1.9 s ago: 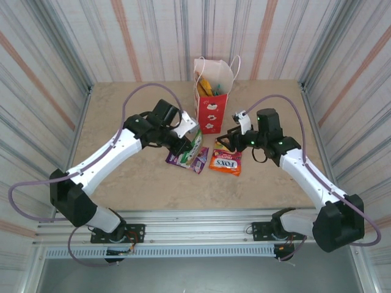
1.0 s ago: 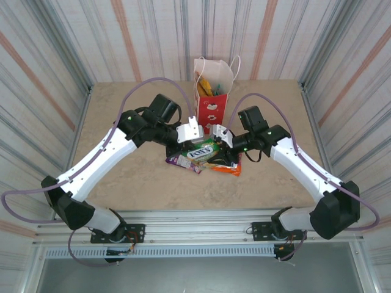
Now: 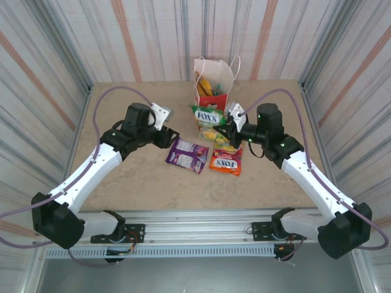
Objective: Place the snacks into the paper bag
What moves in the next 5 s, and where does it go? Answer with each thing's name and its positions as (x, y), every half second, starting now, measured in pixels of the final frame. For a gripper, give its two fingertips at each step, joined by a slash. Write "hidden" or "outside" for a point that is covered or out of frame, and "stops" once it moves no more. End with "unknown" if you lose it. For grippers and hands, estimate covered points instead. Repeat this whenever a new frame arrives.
green Fox's candy packet: (212, 126) (219, 72) (219, 54) (213, 66) (209, 80) (206, 88) stops
robot's left gripper: (167, 130)/(178, 135) (167, 132)/(178, 134) (166, 132)/(178, 133) (165, 131)/(177, 133) (165, 132)/(176, 133) (162, 142)/(172, 141) (163, 152)/(171, 152) (169, 150)/(174, 150) (172, 151)/(173, 151) (171, 150)/(171, 150) (175, 142)/(175, 142)
robot's right gripper: (214, 128)/(216, 125) (224, 67)/(227, 66) (216, 59)/(219, 58) (212, 66)/(216, 65) (208, 71)/(219, 67) (215, 108)/(227, 104) (216, 137)/(226, 136) (212, 141)/(223, 140) (213, 140)/(223, 139) (214, 140)/(224, 138) (213, 138)/(223, 133)

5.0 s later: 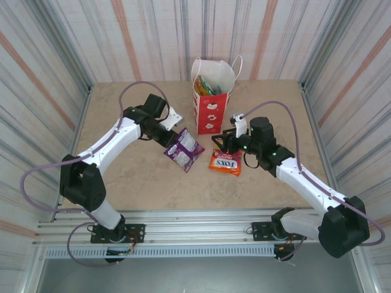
purple candy packet: (184, 150) (192, 146) (196, 146) (199, 146) (201, 146) (206, 136) (225, 76) (221, 81) (217, 87) stops
robot's left gripper: (175, 142)/(175, 142) (185, 141)/(185, 142) (190, 140)/(190, 140) (190, 139)/(190, 139) (190, 134)/(190, 135) (173, 116)/(183, 126) (166, 120)/(179, 124) (165, 119)/(178, 123) (163, 118)/(177, 122) (166, 120)/(178, 123) (189, 144)/(199, 145)
robot's right gripper: (213, 138)/(223, 133) (210, 149)/(218, 136) (206, 157)/(212, 141) (204, 157)/(209, 143) (202, 150)/(202, 146) (208, 138)/(210, 136) (225, 83)/(228, 81) (217, 59)/(220, 58) (211, 65)/(222, 62) (214, 69)/(226, 65) (229, 111)/(242, 109)

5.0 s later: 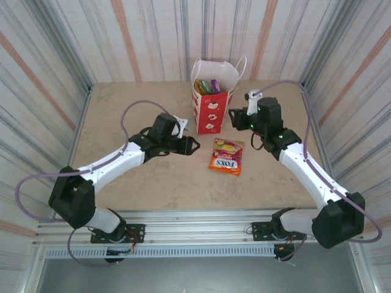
orange Fox's candy packet: (227, 157) (227, 157) (227, 157) (225, 158) (216, 159) (216, 159) (215, 159) (214, 159) (213, 158) (210, 155) (201, 148)
robot's left gripper: (189, 144)/(199, 146) (202, 164)/(210, 162) (202, 165)/(210, 162) (201, 167)/(209, 164) (197, 173)/(204, 169) (188, 164)/(194, 160) (194, 163)/(199, 158) (200, 160)/(203, 156) (200, 159)/(202, 157) (200, 154)/(200, 153) (198, 141)/(198, 142)
robot's right gripper: (230, 112)/(243, 110) (241, 133)/(253, 136) (234, 128)/(243, 132) (230, 138)/(239, 141) (228, 161)/(237, 164) (229, 150)/(239, 153) (226, 155)/(234, 157) (225, 160)/(231, 162) (222, 160)/(228, 163) (223, 153)/(231, 156) (226, 144)/(236, 141)

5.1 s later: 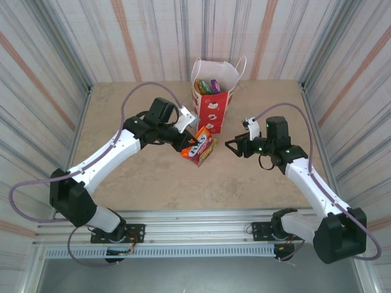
orange Fox's candy packet: (199, 146) (201, 154) (202, 159) (206, 158) (209, 144) (212, 112) (214, 80) (211, 67) (209, 77) stops
robot's left gripper: (197, 143)/(197, 143) (195, 152)/(195, 152) (198, 156)/(198, 156) (197, 153)/(197, 153) (192, 132)/(199, 145) (168, 128)/(183, 132) (168, 126)/(183, 129) (167, 125)/(182, 128) (168, 122)/(183, 125) (171, 115)/(185, 119) (171, 115)/(185, 119)
robot's right gripper: (226, 144)/(235, 139) (218, 158)/(223, 143) (210, 163)/(211, 151) (210, 159)/(210, 155) (218, 150)/(219, 149) (235, 102)/(237, 101) (231, 65)/(233, 65) (214, 65)/(215, 65) (215, 65)/(224, 65) (220, 63)/(230, 64) (217, 66)/(228, 66)

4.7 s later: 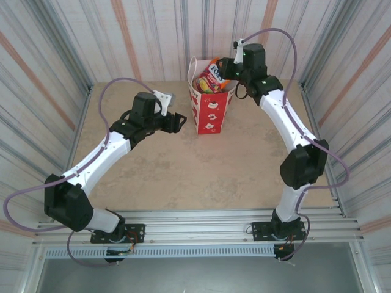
orange Fox's candy packet: (211, 78) (212, 79) (213, 80) (214, 80) (216, 79) (216, 79) (216, 79) (217, 81) (218, 90) (219, 99) (220, 106)
red paper bag: (211, 96) (212, 96) (212, 96) (212, 96) (213, 96) (213, 96) (213, 96) (213, 98) (214, 106) (216, 113) (217, 120)
robot's left gripper: (171, 115)/(185, 119) (171, 115)/(185, 119) (172, 114)/(186, 118) (177, 92)/(191, 96) (188, 72)/(200, 75) (201, 69)/(201, 69) (200, 69)/(200, 69) (199, 70)/(199, 70) (194, 84)/(194, 84) (187, 97)/(194, 100) (149, 98)/(171, 104)
robot's right gripper: (218, 63)/(229, 64) (217, 71)/(226, 71) (219, 82)/(222, 82) (213, 74)/(222, 74) (236, 62)/(246, 65) (251, 64)/(261, 69) (239, 59)/(245, 64) (240, 62)/(240, 62) (237, 71)/(237, 71) (235, 84)/(240, 87) (263, 91)/(282, 96)

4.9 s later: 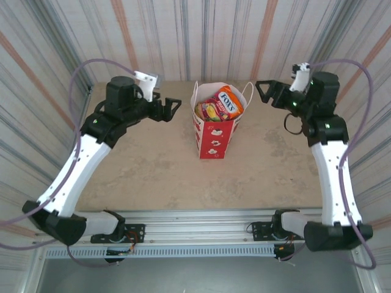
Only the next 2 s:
robot's left gripper: (160, 96)/(179, 102) (120, 135)/(143, 135) (119, 143)/(140, 143) (114, 139)/(135, 138) (115, 139)/(136, 138)
robot's right gripper: (257, 85)/(274, 89) (269, 137)/(289, 145) (272, 138)/(290, 145) (259, 133)/(279, 135) (260, 134)/(279, 136)

